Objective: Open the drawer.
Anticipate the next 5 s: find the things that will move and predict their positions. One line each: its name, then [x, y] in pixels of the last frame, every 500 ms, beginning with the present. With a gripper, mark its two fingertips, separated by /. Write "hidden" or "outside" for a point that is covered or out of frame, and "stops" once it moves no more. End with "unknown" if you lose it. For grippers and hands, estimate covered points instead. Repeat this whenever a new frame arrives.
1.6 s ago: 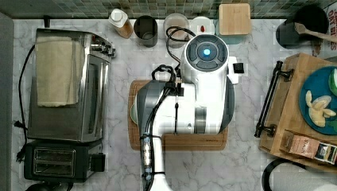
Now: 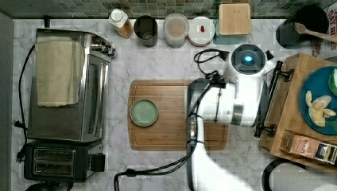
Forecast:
wooden drawer with black handle: [311, 111] [311, 111] [311, 111] [311, 111] [311, 111] [311, 111] [311, 111] [310, 111] [308, 111] [293, 106] [270, 99]
gripper: [247, 90]/[222, 85] [275, 100]/[252, 92] [290, 93]/[266, 85] [281, 97]/[257, 89] [279, 98]/[256, 91] [276, 98]/[254, 92] [273, 98]/[251, 91] [270, 100]/[250, 94] [268, 100]/[247, 93] [254, 95]/[234, 87] [229, 88]/[209, 82]

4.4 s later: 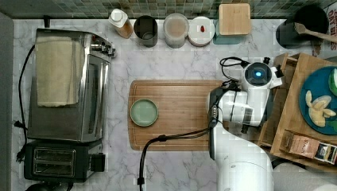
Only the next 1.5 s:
wooden drawer with black handle: [298, 108] [274, 100] [265, 97] [260, 96]
gripper: [258, 96]/[238, 88] [234, 89]/[214, 83] [219, 85]/[200, 79] [219, 86]/[200, 77]

